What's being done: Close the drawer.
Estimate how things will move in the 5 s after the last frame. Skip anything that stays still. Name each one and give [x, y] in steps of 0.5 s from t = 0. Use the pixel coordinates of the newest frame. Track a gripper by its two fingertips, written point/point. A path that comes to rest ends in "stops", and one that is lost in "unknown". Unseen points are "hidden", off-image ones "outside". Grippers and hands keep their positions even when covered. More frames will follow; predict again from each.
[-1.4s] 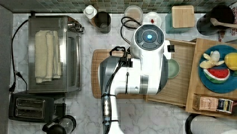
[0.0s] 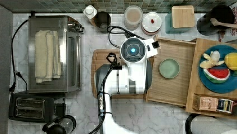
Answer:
wooden drawer with black handle: [170, 71] [170, 71] [170, 71] [170, 71] [170, 71] [172, 72] [181, 73] [195, 75] [205, 77] [208, 77] [208, 77]
small green bowl: [169, 68] [169, 68] [169, 68] [169, 68] [169, 68] [172, 69] [180, 70] [194, 72] hidden hidden hidden
gripper: [134, 57]/[131, 55] [130, 56]/[126, 55] [130, 63]/[127, 63] [130, 64]/[128, 63] [133, 64]/[130, 63] [138, 65]/[136, 64] [146, 66]/[143, 66] [162, 68]/[159, 68] [177, 71]/[174, 70] stops

